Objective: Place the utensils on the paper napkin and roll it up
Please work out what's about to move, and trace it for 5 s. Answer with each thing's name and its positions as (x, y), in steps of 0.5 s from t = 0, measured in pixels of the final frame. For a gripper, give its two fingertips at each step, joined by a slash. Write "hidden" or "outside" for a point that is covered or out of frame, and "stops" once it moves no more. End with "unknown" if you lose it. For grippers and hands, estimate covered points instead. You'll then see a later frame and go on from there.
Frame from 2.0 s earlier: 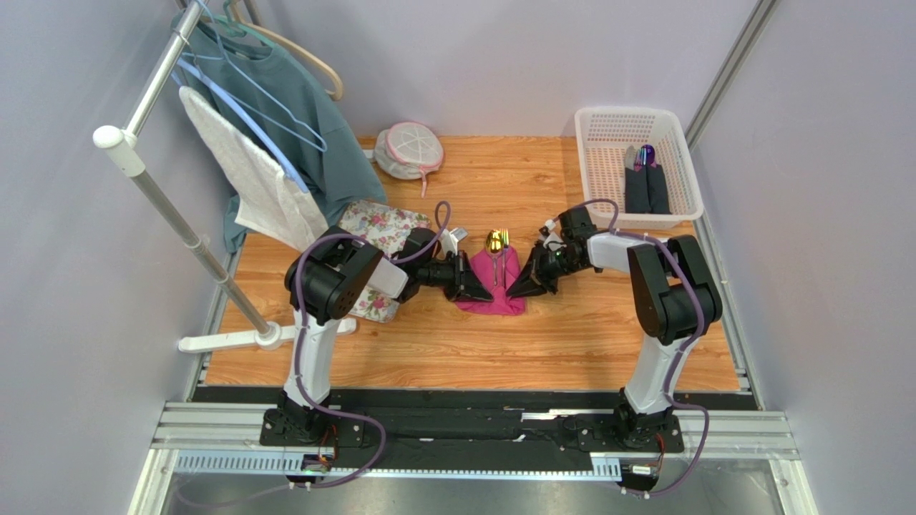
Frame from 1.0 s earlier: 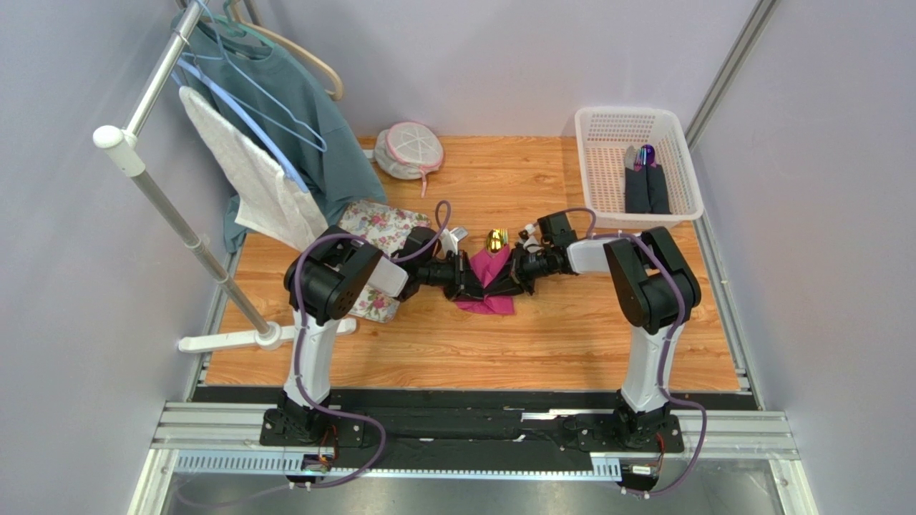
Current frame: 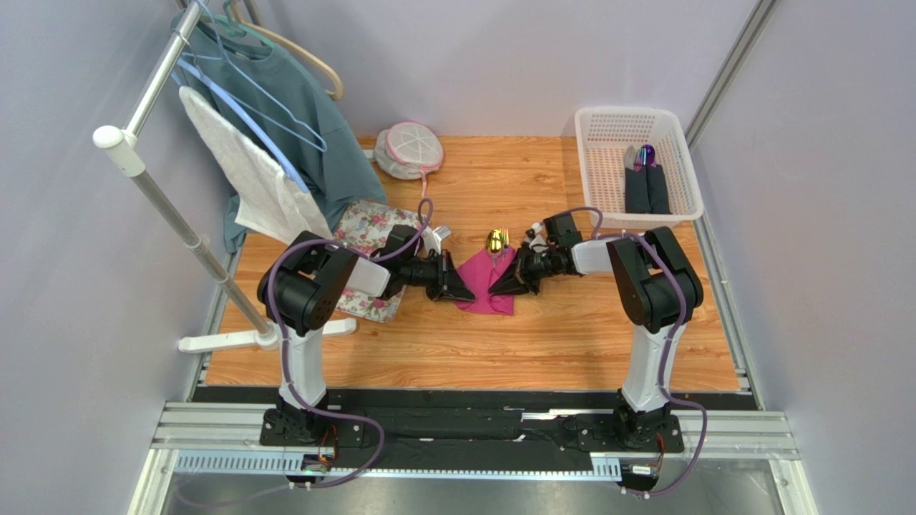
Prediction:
robot's left gripper: (475, 298)/(475, 298) (474, 303)/(474, 303) (471, 300)/(472, 299) (468, 278)/(470, 277) (482, 284)/(483, 283) (479, 288)/(479, 288) (479, 288)/(479, 288) (479, 288)/(479, 288) (479, 288)/(479, 288) (491, 289)/(491, 289) (490, 296)/(490, 296)
robot's right gripper: (490, 290)/(490, 290) (484, 291)/(484, 291) (475, 282)/(485, 295) (471, 274)/(484, 293) (467, 268)/(484, 292) (468, 268)/(485, 292) (483, 262)/(487, 265) (488, 273)/(488, 273) stops

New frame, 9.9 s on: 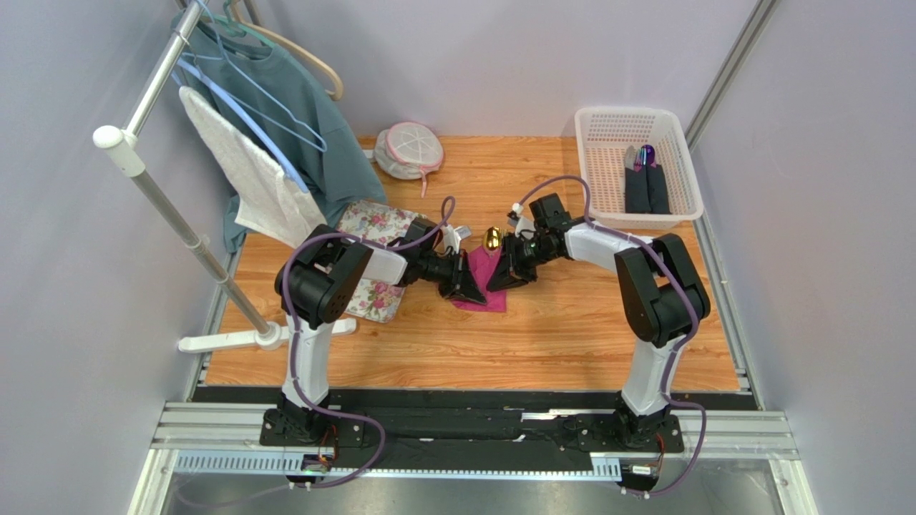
robot's left gripper: (485, 302)/(485, 302) (485, 302)/(485, 302) (485, 302)/(485, 302) (481, 301)/(485, 299) (438, 287)/(449, 282) (431, 285)/(445, 280) (459, 280)/(470, 276) (470, 279)/(482, 273) (477, 275)/(489, 266) (472, 277)/(482, 269) (461, 287)/(471, 276)

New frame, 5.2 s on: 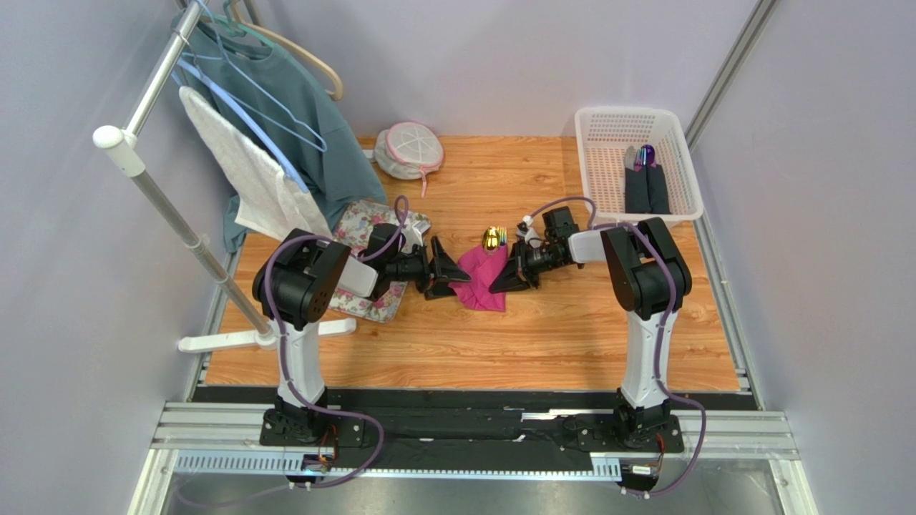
robot's left gripper: (460, 291)/(470, 278) (459, 292)/(469, 277) (458, 275)/(466, 266) (475, 274)/(475, 274) (489, 282)/(489, 282) (485, 285)/(485, 285) (485, 285)/(485, 285) (495, 280)/(495, 280) (503, 280)/(503, 280) (501, 280)/(501, 280) (494, 285)/(494, 285)

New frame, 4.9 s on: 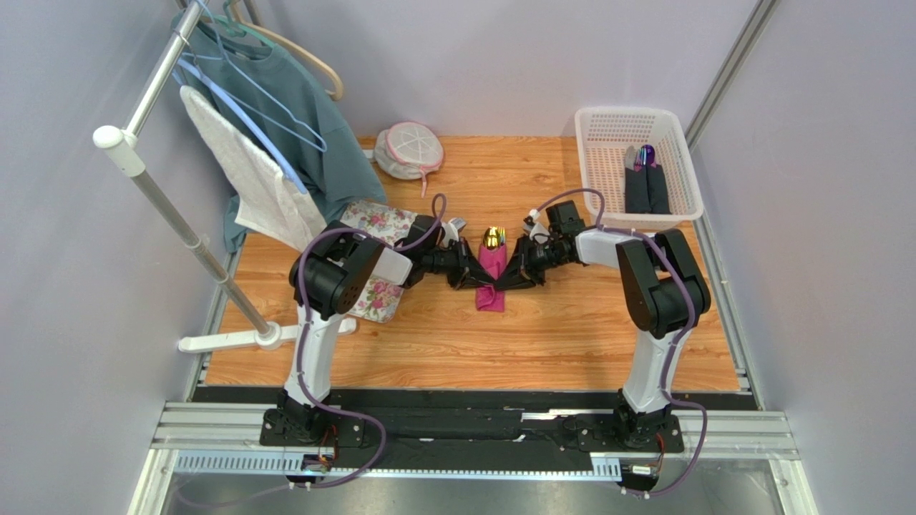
robot's right gripper: (495, 286)/(496, 287) (503, 262)/(503, 263) (498, 268)/(499, 268) (493, 271)/(493, 271) (491, 271)/(491, 271) (491, 272)/(491, 272) (491, 272)/(491, 272) (504, 261)/(513, 269) (495, 267)/(506, 275) (507, 281)/(507, 281) (507, 281)/(507, 281)

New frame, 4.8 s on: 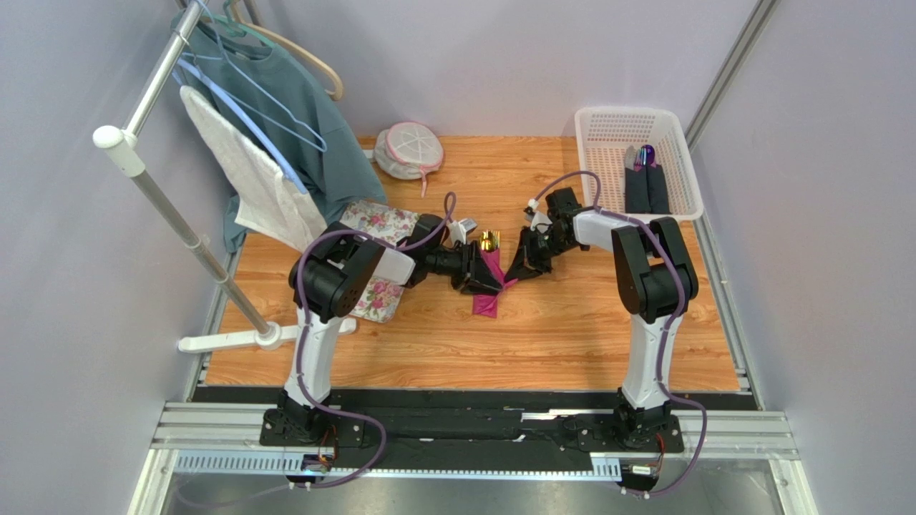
robot's left gripper: (498, 293)/(503, 288) (494, 296)/(496, 295) (490, 303)/(490, 303) (492, 301)/(492, 301) (495, 306)/(495, 306) (493, 308)/(493, 308) (493, 308)/(493, 308) (492, 306)/(496, 304) (495, 306)/(499, 304) (494, 310)/(494, 310) (493, 310)/(493, 310)
robot's right gripper: (507, 281)/(507, 281) (506, 281)/(506, 281) (506, 281)/(506, 281) (506, 281)/(506, 281) (506, 281)/(506, 281) (507, 260)/(513, 263) (495, 268)/(497, 269) (497, 276)/(498, 277) (497, 276)/(498, 277) (495, 270)/(497, 272) (498, 293)/(500, 295)

